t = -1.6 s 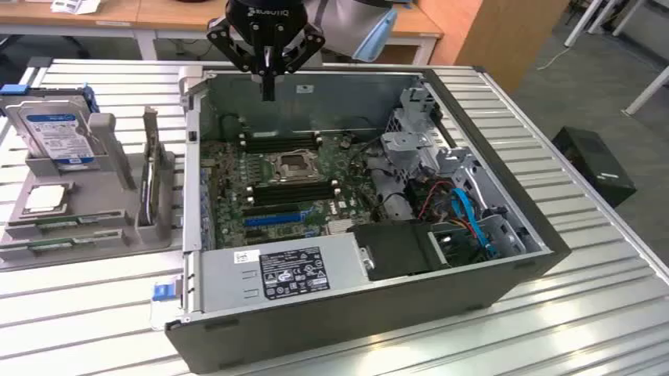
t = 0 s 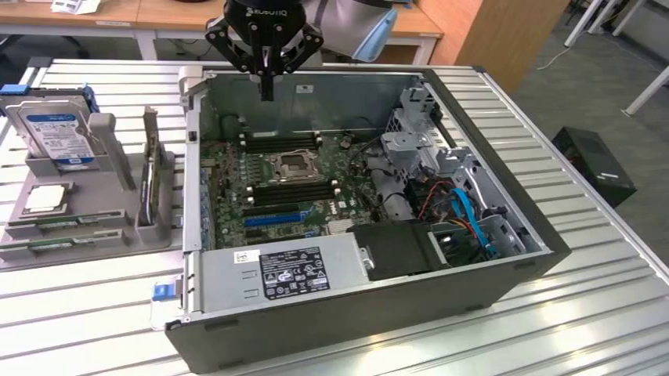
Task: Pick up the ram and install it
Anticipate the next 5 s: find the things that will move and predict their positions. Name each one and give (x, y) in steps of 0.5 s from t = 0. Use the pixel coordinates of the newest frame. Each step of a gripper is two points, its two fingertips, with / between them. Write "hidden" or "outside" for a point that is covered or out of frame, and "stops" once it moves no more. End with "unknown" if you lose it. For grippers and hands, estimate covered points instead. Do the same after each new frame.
black Robotiq gripper: (263, 100)/(270, 100) (255, 101)/(262, 101) (247, 101)/(254, 101) (239, 101)/(246, 101) (226, 102)/(232, 102) (212, 102)/(218, 102) (198, 103)/(204, 103) (182, 104)/(189, 104) (167, 104)/(175, 104) (151, 105)/(159, 105) (135, 106)/(144, 106)

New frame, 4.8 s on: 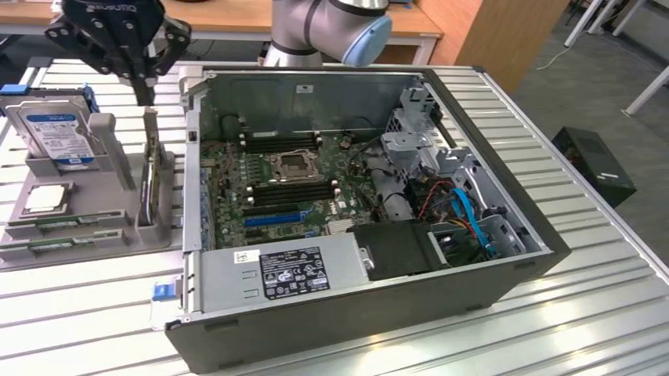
black Robotiq gripper: (141, 106)/(149, 106) (126, 106)/(135, 106) (112, 106)/(120, 106) (97, 107)/(105, 107) (82, 107)/(91, 107) (71, 108)/(79, 108) (60, 109)/(69, 109) (48, 110)/(57, 110) (35, 110)/(44, 110) (26, 111)/(35, 111) (23, 112)/(32, 112)

